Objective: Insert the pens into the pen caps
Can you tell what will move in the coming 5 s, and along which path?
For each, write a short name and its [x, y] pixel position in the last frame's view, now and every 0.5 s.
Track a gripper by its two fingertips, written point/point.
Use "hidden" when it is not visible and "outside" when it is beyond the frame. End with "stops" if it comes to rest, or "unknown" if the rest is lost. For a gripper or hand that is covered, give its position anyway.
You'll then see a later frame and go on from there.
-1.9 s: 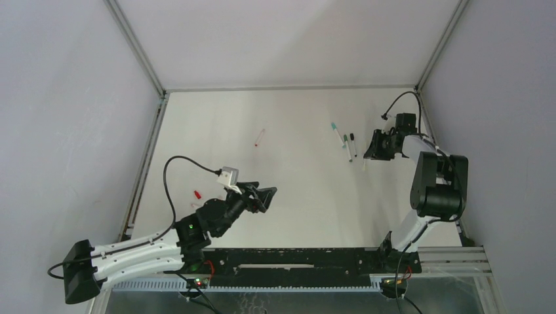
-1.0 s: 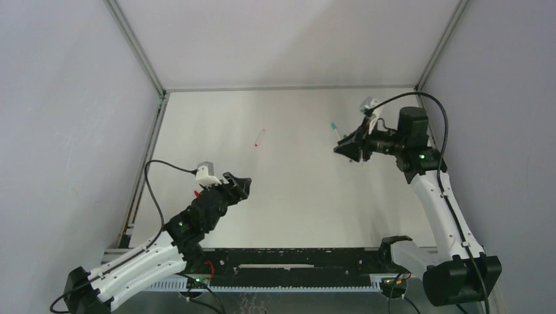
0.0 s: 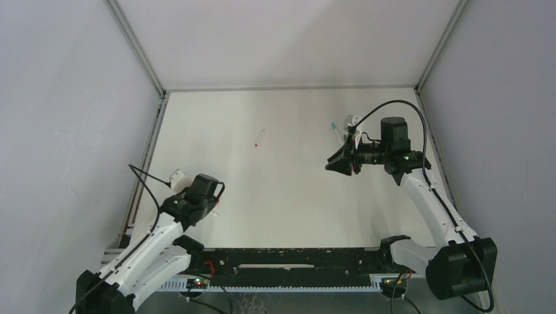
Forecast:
white pen with orange tip: [204, 209] [204, 209] [204, 209] [204, 209] [204, 209] [213, 206] [243, 198] [272, 195] [299, 205] [314, 212] [316, 207]
robot's left gripper: [205, 205]/[212, 198] [201, 210]/[208, 202] [201, 214]/[208, 207] [204, 214]/[208, 210] [207, 209]/[208, 208] [209, 206]/[210, 205] [223, 190]/[224, 189] [279, 200]/[280, 201] [309, 208]/[309, 209] [313, 213]/[313, 214] [311, 204]/[314, 207]
robot's right gripper: [326, 167]/[328, 161] [326, 167]/[328, 160] [326, 167]/[328, 160] [326, 166]/[329, 160] [326, 166]/[329, 160] [327, 166]/[329, 160] [327, 170]/[328, 163] [326, 198]/[323, 183] [323, 214]/[316, 198] [317, 214]/[313, 205] [316, 212]/[316, 211]

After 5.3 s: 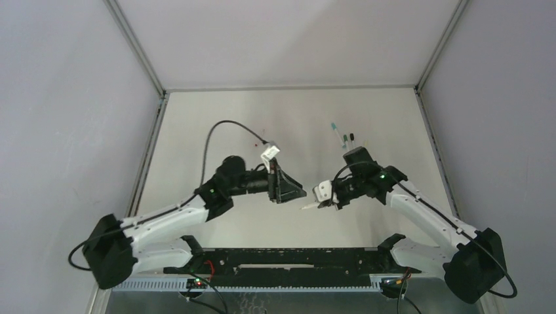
white pen with orange tip: [318, 204] [322, 188] [320, 180] [320, 177] [320, 179] [320, 179] [322, 180] stops
robot's left gripper: [302, 187]/[306, 193] [285, 167]/[288, 183] [305, 167]/[309, 176] [313, 166]/[314, 167] [316, 168]/[316, 168] [317, 170]/[317, 170] [294, 163]/[303, 173] [249, 174]/[269, 178] [221, 190]/[234, 188] [212, 197]/[223, 194] [217, 200]/[221, 198]
robot's right gripper: [318, 204]/[317, 203] [321, 183]/[321, 182] [319, 179]/[319, 178] [317, 180]/[317, 179] [316, 185]/[316, 178] [315, 184]/[315, 184] [318, 184]/[318, 184] stops

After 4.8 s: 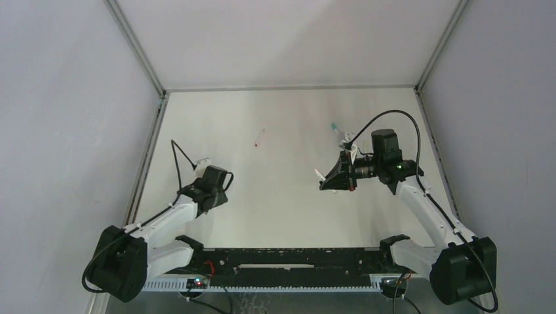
orange pen cap: hidden hidden hidden [262, 201] [266, 202] [263, 205] [258, 210] [265, 201] [282, 182] [300, 163] [304, 159]
robot's left gripper: [213, 200]/[221, 197] [224, 196]/[226, 195] [238, 193]/[241, 193] [258, 201]/[262, 201] [265, 204]/[269, 204] [265, 205]/[269, 206] [268, 205]/[268, 205] [272, 188]/[272, 188] [289, 163]/[289, 163] [299, 154]/[299, 154] [303, 155]/[303, 155]

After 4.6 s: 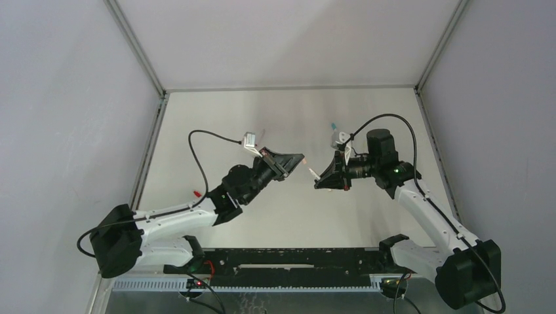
white pen with orange tip: [319, 180] [318, 178] [318, 176] [318, 175] [319, 175] [323, 174] [327, 176] [332, 179] [329, 184] [326, 182] [325, 183]
orange pen cap: [303, 160] [305, 159] [306, 159] [306, 159] [309, 160] [314, 159] [320, 161] [325, 164] [323, 169] [318, 168] [317, 169]
robot's left gripper: [302, 156]/[302, 156] [302, 154]/[302, 154] [303, 154]/[303, 154] [303, 154]/[303, 154] [306, 157]/[306, 157] [312, 154]/[312, 154] [320, 159]/[320, 159] [324, 164]/[324, 164] [322, 167]/[322, 167] [319, 172]/[320, 173] [309, 190]/[316, 199]

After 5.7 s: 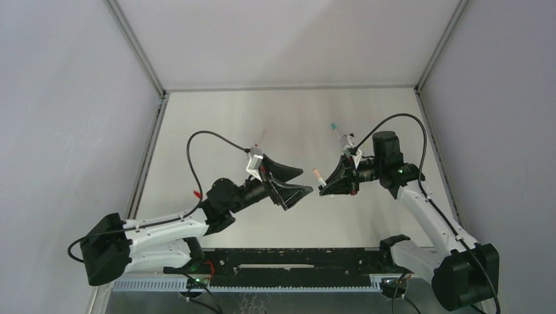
white pen with orange tip: [324, 184] [324, 185] [324, 185] [327, 182] [329, 182] [329, 181] [329, 181] [329, 182] [328, 177] [328, 171] [330, 166]
orange pen cap: [316, 172] [315, 173] [316, 173] [320, 170] [321, 169] [321, 167] [322, 168] [322, 169] [321, 164] [320, 158] [322, 153]
robot's left gripper: [302, 172]/[310, 188] [314, 169]/[319, 181] [319, 172]/[320, 174] [321, 168]/[321, 168] [322, 167]/[322, 167] [324, 167]/[324, 167] [332, 172]/[332, 172] [324, 164]/[324, 164] [322, 177]/[324, 178] [304, 201]/[313, 210] [283, 185]/[298, 194]
robot's right gripper: [320, 190]/[320, 190] [319, 192]/[319, 191] [319, 192]/[319, 192] [322, 187]/[322, 186] [325, 184]/[325, 184] [325, 184]/[325, 183] [335, 187]/[335, 186] [324, 180]/[324, 180] [323, 184]/[323, 183] [325, 174]/[325, 173] [327, 169]/[327, 169]

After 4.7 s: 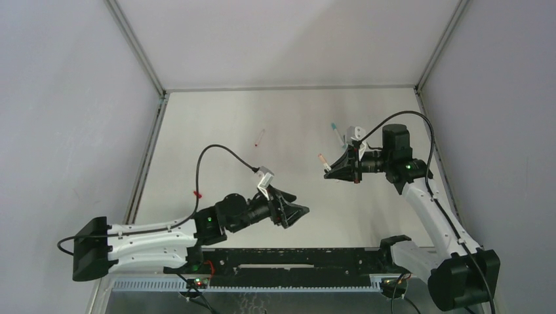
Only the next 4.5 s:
white pen with orange tip: [329, 170] [330, 163] [338, 161] [343, 161] [348, 163] stops
orange pen cap: [321, 157] [322, 151] [330, 149] [336, 149] [341, 152] stops
robot's left gripper: [297, 197]/[308, 208] [278, 185]/[293, 193] [271, 186]/[286, 193] [268, 186]/[284, 193] [268, 186]/[284, 192] [265, 184]/[281, 191] [258, 181]/[277, 188] [247, 164]/[267, 166] [243, 144]/[265, 145] [249, 134]/[261, 134]
robot's right gripper: [326, 173]/[326, 172] [329, 167]/[329, 166] [337, 165]/[337, 165] [344, 165]/[344, 165] [348, 168]/[350, 167] [348, 167]/[352, 166] [349, 163]/[355, 160] [350, 154]/[356, 148] [342, 152]/[348, 142] [338, 160]/[342, 151]

